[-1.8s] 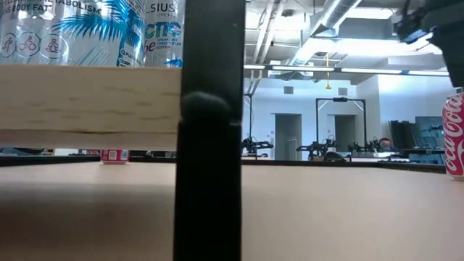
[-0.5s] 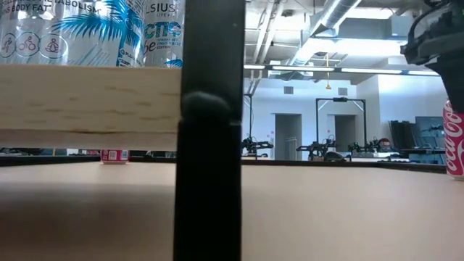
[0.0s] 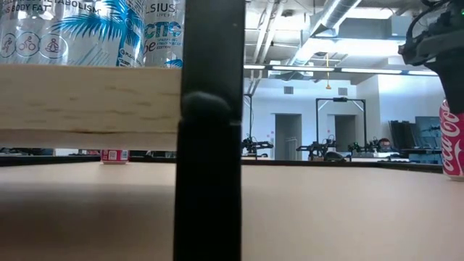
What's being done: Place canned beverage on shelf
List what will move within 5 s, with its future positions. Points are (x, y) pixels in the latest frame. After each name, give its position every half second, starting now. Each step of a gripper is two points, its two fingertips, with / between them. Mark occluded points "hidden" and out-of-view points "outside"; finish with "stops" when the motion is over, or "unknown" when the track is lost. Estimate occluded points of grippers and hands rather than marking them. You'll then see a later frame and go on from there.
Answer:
red Coca-Cola can: (463, 135) (419, 131) (338, 97) (266, 65) (237, 28) (233, 0) hidden hidden hidden hidden hidden
robot's left gripper: outside outside outside outside outside outside (210, 5)/outside (207, 18)/outside (205, 15)/outside (194, 6)/outside outside
robot's right gripper: (458, 114)/outside (403, 102)/(416, 115) (332, 69)/(341, 84) (263, 38)/(268, 54) (243, 13)/(248, 31) outside outside outside outside outside/(218, 7) outside

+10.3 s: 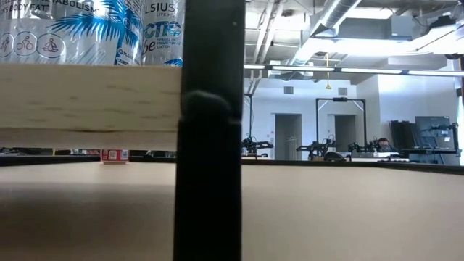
robot's right gripper: outside outside outside outside outside outside outside outside outside (130, 15)/(149, 17) (165, 37)/(179, 37)

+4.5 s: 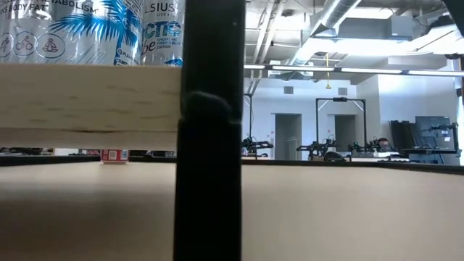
robot's right gripper: (130, 15)/(149, 17) (165, 37)/(179, 37) (214, 32)/(225, 35) (262, 36)/(268, 45) (271, 42)/(278, 51) (265, 53)/(272, 61) (263, 57)/(271, 64) stops

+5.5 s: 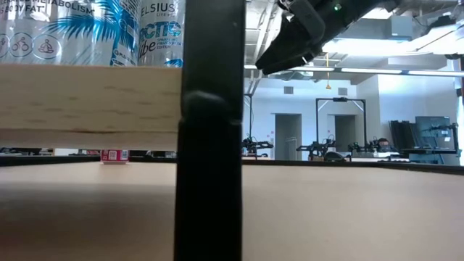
robot's right gripper: (256, 67)/(264, 73) (255, 61)/(262, 68) (246, 40)/(254, 50) (248, 40)/(254, 48) stops

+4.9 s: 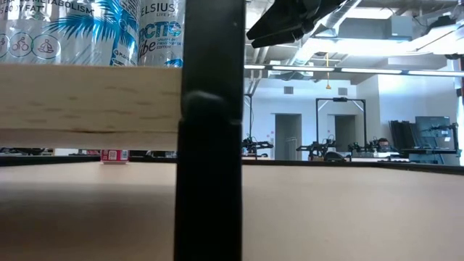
robot's left gripper: outside outside (96, 33)/(96, 33) (134, 88)/(135, 87) (129, 100)/(138, 98) (121, 113)/(133, 111) (117, 119)/(128, 118) (115, 109)/(122, 107) (66, 51)/(79, 41) (9, 22)/(23, 7) outside
robot's right gripper: (247, 37)/(253, 46) (247, 37)/(253, 46) (247, 36)/(252, 46) (248, 40)/(251, 45) (247, 43)/(248, 44) (246, 45)/(248, 47) (247, 47)/(249, 50) (247, 44)/(250, 49) (244, 39)/(248, 45) (245, 35)/(248, 43) (245, 40)/(248, 46)

